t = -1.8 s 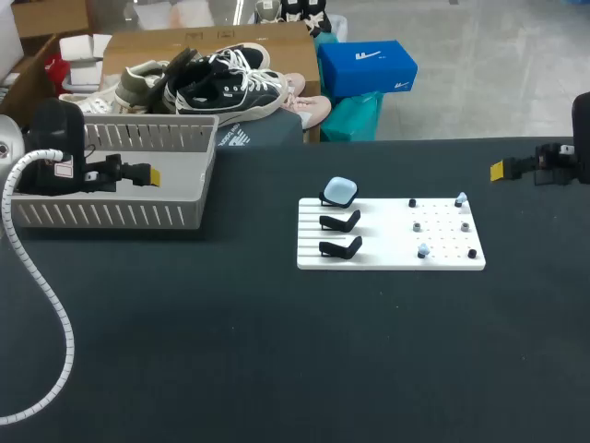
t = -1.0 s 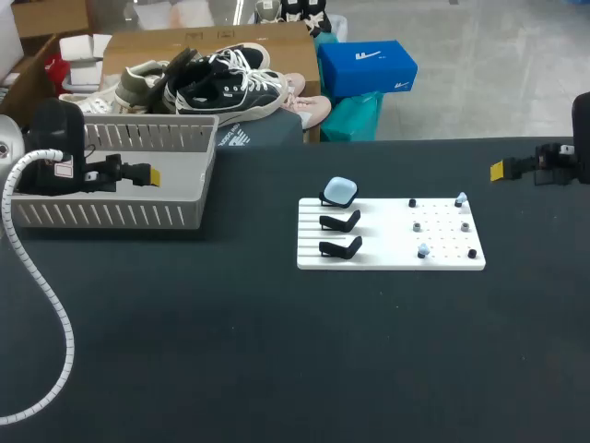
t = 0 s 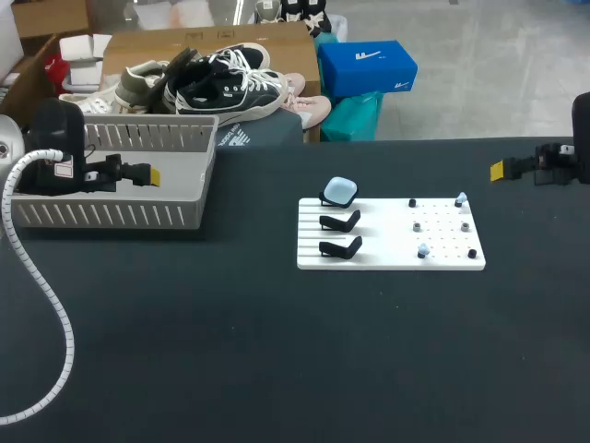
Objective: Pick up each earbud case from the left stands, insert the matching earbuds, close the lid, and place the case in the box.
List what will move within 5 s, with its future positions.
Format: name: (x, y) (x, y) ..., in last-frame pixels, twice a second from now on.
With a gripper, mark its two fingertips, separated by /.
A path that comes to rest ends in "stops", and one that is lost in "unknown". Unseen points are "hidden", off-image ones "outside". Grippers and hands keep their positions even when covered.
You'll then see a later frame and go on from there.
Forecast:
robot's left gripper: (114, 186)/(156, 180) (125, 165)/(166, 166) (168, 138)/(201, 158) (227, 129)/(243, 166) (267, 139)/(271, 177) (297, 159)/(300, 193) (311, 173)/(313, 193) (317, 180)/(318, 195) (322, 181)/(324, 197) (326, 182)/(327, 197) (331, 184)/(332, 199)

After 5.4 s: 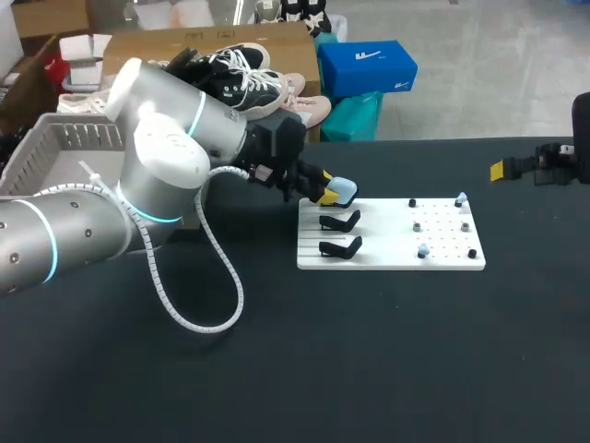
light blue earbud case: (340, 190) (337, 180) (338, 185) (339, 190) (342, 195) (354, 200) (365, 205) (369, 206) stops
robot's left gripper: (334, 186)/(335, 198) (331, 178)/(332, 187) (329, 162)/(328, 171) (336, 187)/(335, 199) (333, 191)/(333, 204) (337, 197)/(337, 210) (359, 202)/(359, 215) (366, 202)/(366, 215) stops
robot's right gripper: (494, 175)/(535, 178) (494, 175)/(535, 178) (494, 175)/(535, 178) (494, 175)/(535, 178) (494, 175)/(535, 178) (494, 175)/(535, 178) (483, 182)/(522, 181) (462, 204)/(498, 193) (428, 221)/(464, 206) (394, 225)/(431, 210) (381, 221)/(418, 206)

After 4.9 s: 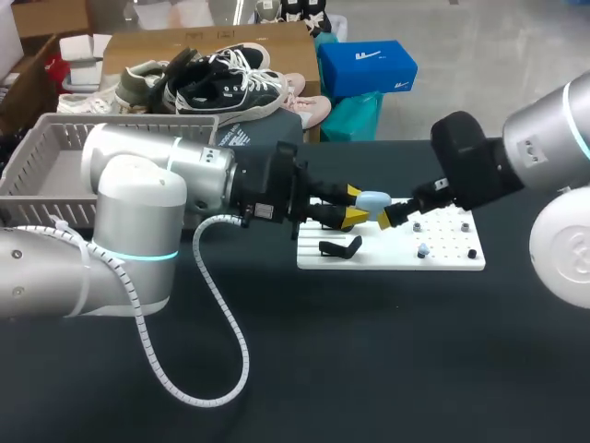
robot's right gripper: (382, 222)/(419, 208) (377, 217)/(414, 203) (376, 214)/(414, 201) (377, 212)/(415, 199) (377, 198)/(416, 184) (379, 204)/(418, 190) (381, 214)/(420, 200) (379, 213)/(418, 200) (378, 206)/(417, 192) (395, 180)/(435, 162) (447, 181)/(490, 157)

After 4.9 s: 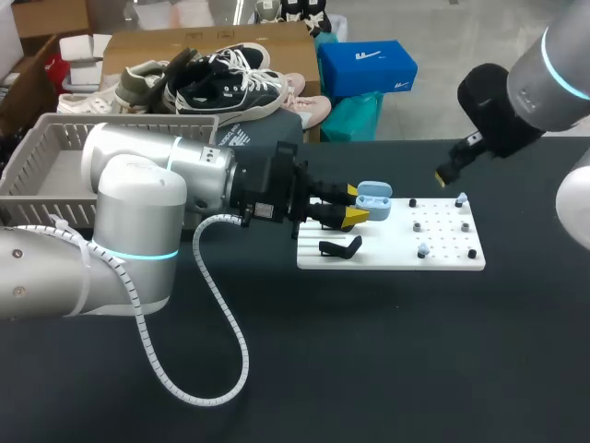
robot's right gripper: (442, 179)/(485, 154) (446, 191)/(491, 167) (448, 202)/(484, 185) (456, 203)/(477, 193) (457, 201)/(476, 193) (458, 202)/(473, 195) (461, 202)/(468, 198) (461, 190)/(468, 186) (452, 173)/(460, 168) (434, 180)/(442, 173) (414, 181)/(422, 174)

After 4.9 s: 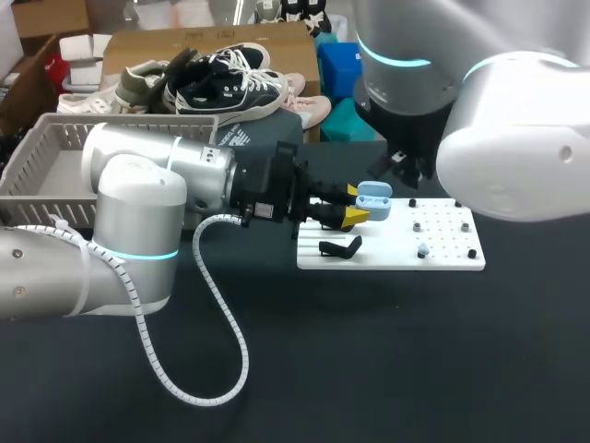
light blue earbud: hidden hidden hidden hidden hidden hidden (400, 191) (393, 192) (389, 191) (385, 191) (381, 192)
robot's right gripper: (415, 181)/(423, 174) (414, 180)/(422, 174) (426, 194)/(436, 189) (424, 195)/(434, 191) (414, 197)/(425, 195) (401, 193)/(412, 192) (401, 194)/(411, 193) (392, 193)/(403, 194) (387, 193)/(397, 193) (383, 192)/(393, 193) (379, 193)/(389, 194)

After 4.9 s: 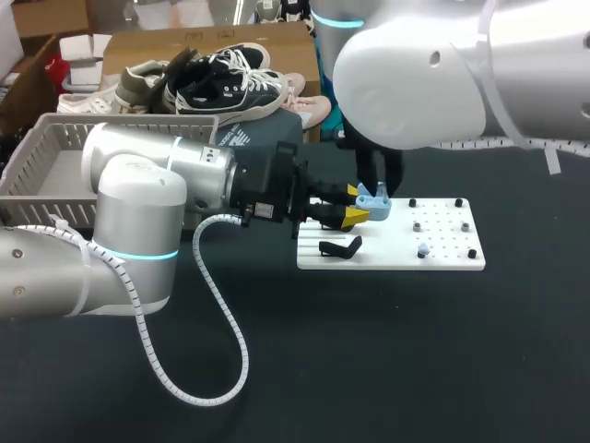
light blue earbud case: (373, 201) (373, 201) (373, 201) (373, 201) (373, 201) (373, 201) (373, 201) (373, 201) (368, 201) (354, 201) (346, 203)
light blue earbud: (381, 191) (381, 194) (381, 195) (381, 195) (382, 197) (382, 199) (383, 200) (383, 200) (377, 200) (363, 200) (354, 202)
robot's left gripper: (367, 202)/(366, 214) (367, 202)/(366, 214) (367, 202)/(366, 214) (367, 202)/(366, 215) (367, 202)/(366, 214) (367, 202)/(366, 214) (367, 202)/(366, 214) (367, 202)/(366, 214) (367, 202)/(366, 214) (348, 202)/(348, 215) (335, 203)/(334, 216)
robot's right gripper: (380, 193)/(390, 193) (380, 196)/(390, 197) (379, 196)/(389, 197) (381, 198)/(391, 198) (380, 199)/(391, 199) (370, 184)/(405, 187) (412, 193)/(462, 203) (445, 221)/(474, 229) (428, 236)/(454, 245) (425, 236)/(452, 246) (412, 243)/(438, 252)

